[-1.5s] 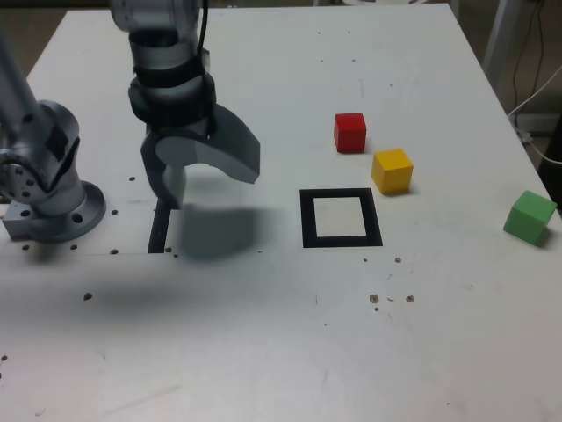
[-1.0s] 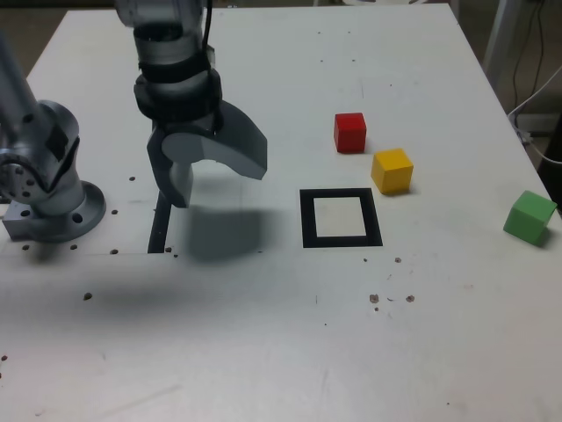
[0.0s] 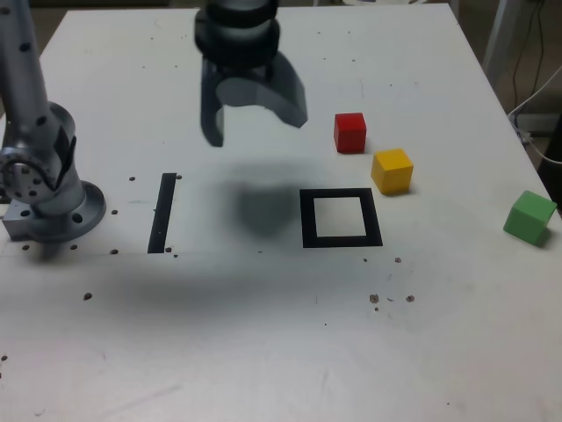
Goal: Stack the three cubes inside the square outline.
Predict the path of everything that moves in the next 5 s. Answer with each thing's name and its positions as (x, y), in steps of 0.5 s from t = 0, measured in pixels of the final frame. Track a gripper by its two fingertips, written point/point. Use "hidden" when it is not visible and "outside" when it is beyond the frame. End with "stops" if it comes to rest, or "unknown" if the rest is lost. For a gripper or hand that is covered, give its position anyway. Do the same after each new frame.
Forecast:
red cube: (350, 133) (350, 133) (350, 133) (350, 133) (349, 133) (346, 133) (331, 129) (326, 162) (330, 182) (335, 197) (335, 205)
gripper: (298, 136)/(223, 130) (343, 123)/(276, 114) (372, 129)/(309, 120) (363, 141)/(326, 136) (350, 135)/(332, 133) (349, 136)/(332, 133) (335, 128)/(316, 125) (332, 168)/(311, 165) (337, 190)/(316, 187) (366, 204)/(318, 197) (381, 212)/(314, 201)

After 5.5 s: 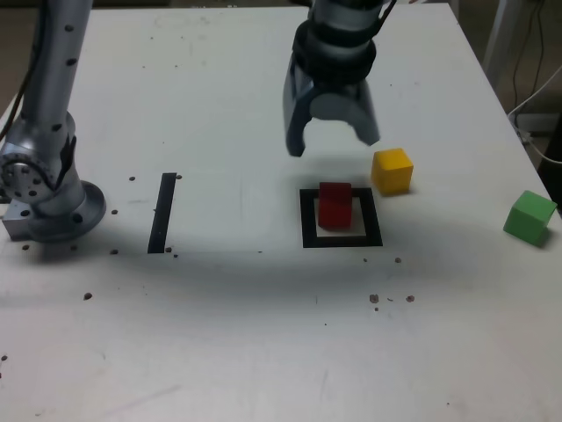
yellow cube: (392, 171) (392, 171) (392, 171) (392, 171) (393, 171) (386, 149) (349, 152) (334, 160) (335, 173) (335, 183) (335, 184)
gripper: (374, 144)/(303, 138) (433, 145)/(364, 144) (423, 176)/(368, 173) (396, 173)/(377, 173) (396, 176)/(377, 176) (391, 155)/(371, 155) (344, 153)/(322, 151) (342, 166)/(320, 163) (344, 182)/(322, 178) (384, 201)/(316, 188) (380, 185)/(305, 172)

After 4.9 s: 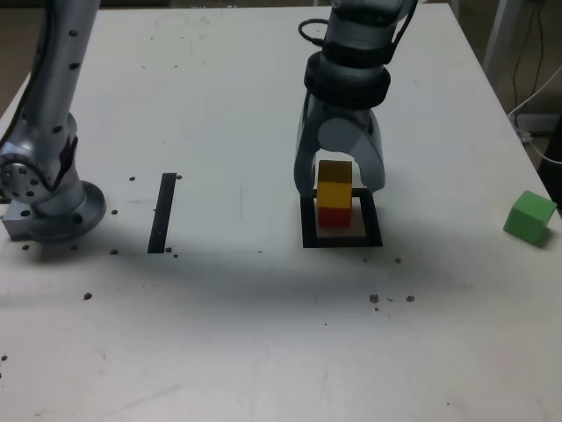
green cube: (530, 217) (530, 217) (530, 217) (530, 217) (530, 217) (530, 217) (528, 217) (525, 218) (522, 219) (503, 177) (421, 130)
gripper: (386, 195)/(311, 182) (392, 122)/(317, 108) (473, 127)/(393, 114) (537, 163)/(451, 145) outside/(486, 186) outside/(493, 206) outside/(506, 223) (538, 246)/(510, 235) (533, 241)/(508, 232) (523, 205)/(497, 197) (438, 154)/(412, 148)

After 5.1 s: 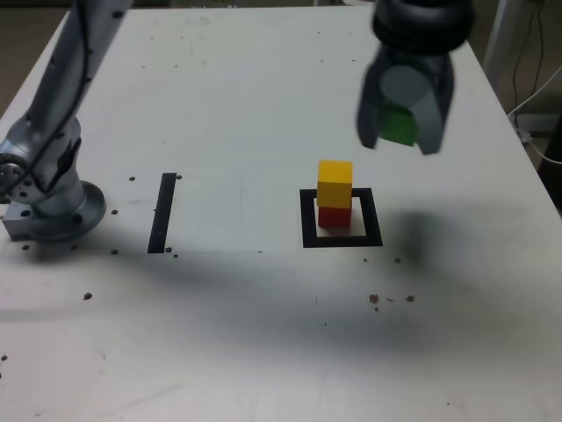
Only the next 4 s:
green cube: (401, 121) (374, 132) (347, 143) (336, 150) (337, 155) (338, 161) stops
gripper: (415, 146)/(389, 139) (357, 134)/(331, 129) (353, 168)/(327, 165) (353, 171)/(326, 169) (352, 175)/(326, 173) (399, 185)/(320, 176) (390, 173)/(305, 163) (319, 136)/(235, 129) (242, 164)/(161, 156)

